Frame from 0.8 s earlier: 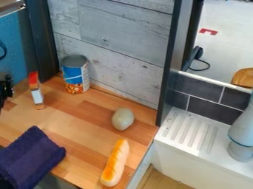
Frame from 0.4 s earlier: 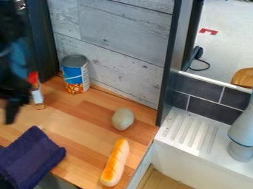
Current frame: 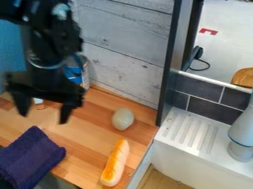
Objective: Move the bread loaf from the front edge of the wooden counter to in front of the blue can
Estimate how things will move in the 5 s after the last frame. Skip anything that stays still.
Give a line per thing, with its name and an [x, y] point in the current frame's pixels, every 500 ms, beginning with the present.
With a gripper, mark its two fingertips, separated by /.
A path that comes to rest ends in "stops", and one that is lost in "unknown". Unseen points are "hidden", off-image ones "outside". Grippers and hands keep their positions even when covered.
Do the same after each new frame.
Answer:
bread loaf: [115, 163] [115, 163] [115, 163] [117, 164] [121, 164] [126, 149] [111, 122] [97, 108] [90, 106] [84, 103] [80, 102]
black robot gripper: [24, 116]/[62, 123] [65, 138]/[100, 142] [96, 153]/[127, 157] [107, 160]/[136, 164] [109, 167]/[138, 172] [115, 153]/[139, 158] [101, 125]/[123, 130] [87, 111]/[108, 115] [80, 109]/[100, 111] [75, 108]/[93, 107] [72, 107]/[89, 104]

